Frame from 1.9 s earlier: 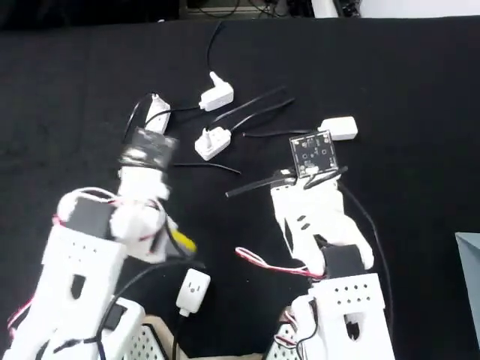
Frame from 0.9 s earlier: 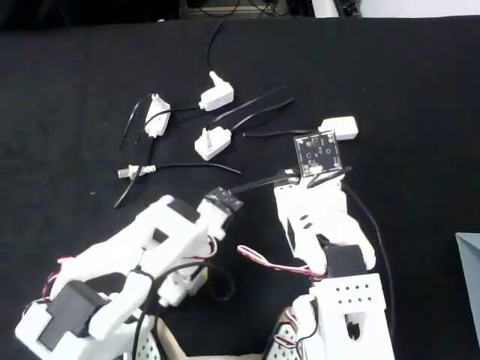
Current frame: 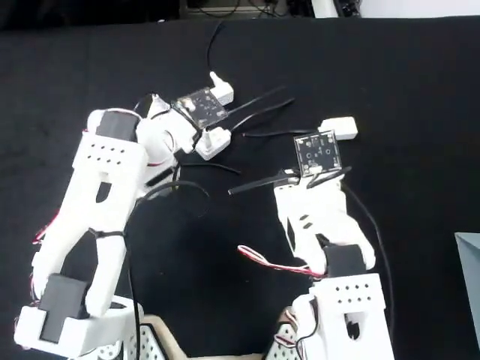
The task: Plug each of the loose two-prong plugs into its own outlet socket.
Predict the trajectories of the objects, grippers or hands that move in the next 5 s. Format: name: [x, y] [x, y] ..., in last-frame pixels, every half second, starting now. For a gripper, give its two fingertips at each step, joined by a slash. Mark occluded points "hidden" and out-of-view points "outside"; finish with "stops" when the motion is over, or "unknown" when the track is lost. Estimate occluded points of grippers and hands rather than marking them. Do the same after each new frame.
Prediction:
white outlet socket with black cord: [161, 183] [155, 178] [189, 186] [189, 189] [189, 191] [191, 193] [185, 214] [178, 215] [170, 211] [170, 211] [181, 215]
left gripper: [175, 187]/[154, 172] [169, 184]/[149, 166] [175, 188]/[152, 168] [187, 193]/[163, 175] [199, 198]/[174, 182] [203, 199]/[180, 185] [198, 216]/[175, 206] [182, 212]/[162, 204] [172, 203]/[150, 194] [185, 218]/[159, 207] [190, 224]/[169, 208]
right gripper: [285, 171]/[299, 169] [285, 171]/[299, 169] [285, 171]/[299, 169] [284, 173]/[298, 170] [284, 174]/[297, 171] [283, 175]/[297, 172] [283, 175]/[297, 172] [283, 175]/[297, 172] [277, 177]/[291, 174] stops

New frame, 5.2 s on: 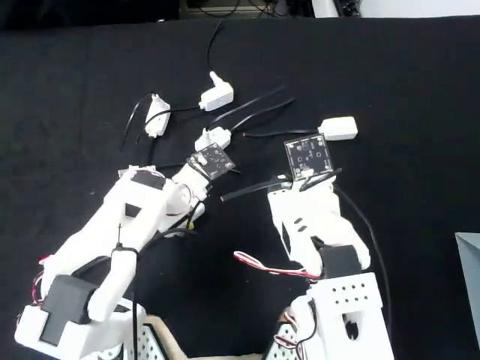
white outlet socket with black cord: [185, 217] [185, 211] [185, 211] [185, 211] [185, 211] [185, 211] [185, 211] [186, 211] [187, 211] [187, 212] [193, 196]
white two-prong plug with black cord: [286, 182] [286, 182] [257, 184] [221, 190] [194, 199] [192, 200] [192, 200] [193, 200] [195, 200] [195, 201] [200, 186]
left gripper: [192, 227]/[173, 209] [191, 217]/[171, 201] [151, 200]/[127, 191] [127, 204]/[100, 201] [116, 214]/[89, 215] stops
right gripper: [277, 178]/[290, 174] [277, 178]/[290, 174] [247, 183]/[260, 177] [212, 192]/[224, 184] [187, 202]/[198, 193] [185, 203]/[196, 194] [185, 204]/[196, 195] [187, 204]/[198, 195] [188, 204]/[199, 195] [188, 206]/[199, 197] [193, 191]/[205, 182]

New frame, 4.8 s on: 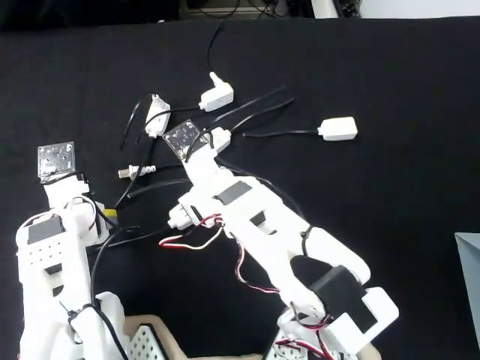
white outlet socket with black cord: [187, 212] [201, 173] [208, 127] stops
white two-prong plug with black cord: [194, 202] [208, 162] [214, 116] [216, 114] stops
white outlet socket with black cord: [338, 128] [338, 128] [338, 128] [338, 128] [338, 128] [338, 128] [338, 128] [338, 128] [338, 128] [342, 119] [346, 108]
right gripper: [188, 207]/[199, 198] [201, 166]/[213, 157] [204, 122]/[224, 111] [264, 116]/[288, 111] [324, 110]/[351, 111] [324, 111]/[350, 120] [324, 112]/[348, 129] [325, 114]/[347, 135] [329, 117]/[346, 138] [334, 109]/[349, 129] [338, 99]/[354, 118]

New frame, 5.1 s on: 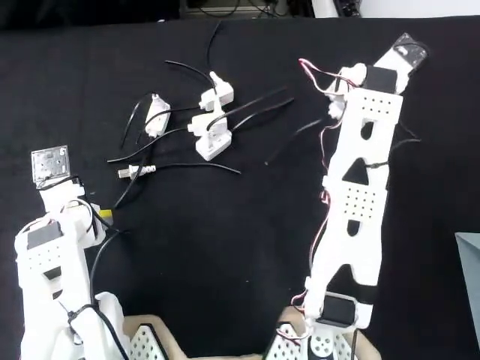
white outlet socket with black cord: [347, 106] [325, 118] [276, 180] [252, 201] [236, 208] [229, 211] stops
white two-prong plug with black cord: [137, 172] [137, 172] [137, 172] [137, 172] [137, 172] [137, 172] [137, 172] [137, 172] [133, 171] [209, 174] [330, 205]
right gripper: [339, 97]/[355, 116] [317, 106]/[335, 124] [267, 169]/[287, 181] [243, 175]/[265, 181] [229, 164]/[251, 162] [219, 160]/[239, 155] [211, 162]/[227, 155] [212, 165]/[218, 160] [211, 159]/[217, 154] [267, 156]/[274, 151] [347, 173]/[355, 166]

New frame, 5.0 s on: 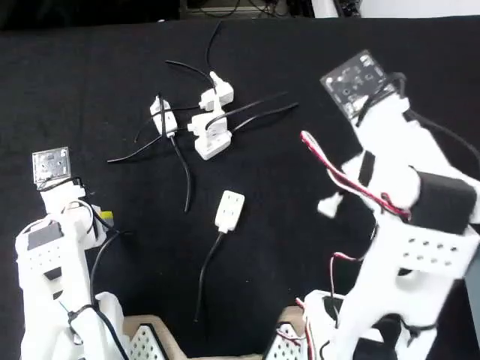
white two-prong plug with black cord: [330, 205] [310, 219] [310, 219] [310, 219] [310, 219] [309, 220] [306, 222] [307, 212] [302, 190] [257, 163] [215, 179]
left gripper: [113, 215]/[85, 218] [113, 215]/[85, 218] [113, 215]/[85, 218] [113, 215]/[85, 218] [113, 215]/[85, 218] [113, 215]/[85, 218] [113, 215]/[85, 218] [115, 213]/[88, 215] [129, 186]/[102, 188] [159, 142]/[132, 145] [178, 144]/[152, 146]
right gripper: [347, 173]/[355, 166] [288, 170]/[298, 165] [291, 203]/[314, 195] [298, 216]/[318, 209] [300, 220]/[319, 212] [301, 222]/[316, 215] [300, 223]/[313, 216] [299, 212]/[313, 206] [294, 190]/[308, 184] [246, 161]/[263, 155] [205, 179]/[219, 170]

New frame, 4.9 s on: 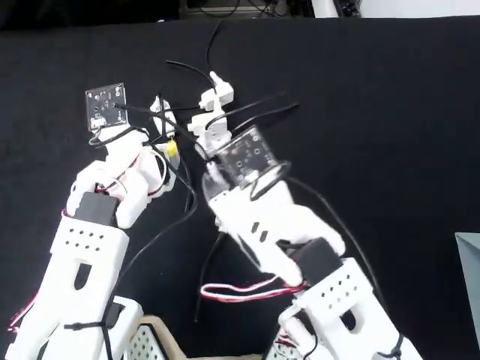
white outlet socket with black cord: [229, 211] [229, 211] [229, 211] [229, 211] [229, 211] [229, 207] [211, 197] [199, 192] stops
white two-prong plug with black cord: [216, 176] [211, 187] [213, 197] [279, 162] [313, 151] [316, 154] [312, 157] [311, 158] [284, 165] [239, 176] [223, 183]
left gripper: [175, 142]/[149, 145] [188, 150]/[163, 149] [186, 153]/[165, 149] [178, 157]/[148, 155] [221, 195]/[195, 191] [242, 206]/[216, 199] [223, 202]/[204, 187] [210, 186]/[190, 171] [186, 189]/[162, 179] [145, 208]/[121, 204] [132, 211]/[108, 208]
right gripper: [206, 176]/[221, 168] [202, 189]/[216, 179] [204, 196]/[218, 188] [269, 156]/[284, 153] [304, 143]/[320, 142] [308, 147]/[323, 146] [304, 151]/[319, 150] [302, 151]/[317, 151] [276, 160]/[290, 157] [231, 174]/[244, 168] [214, 183]/[227, 175]

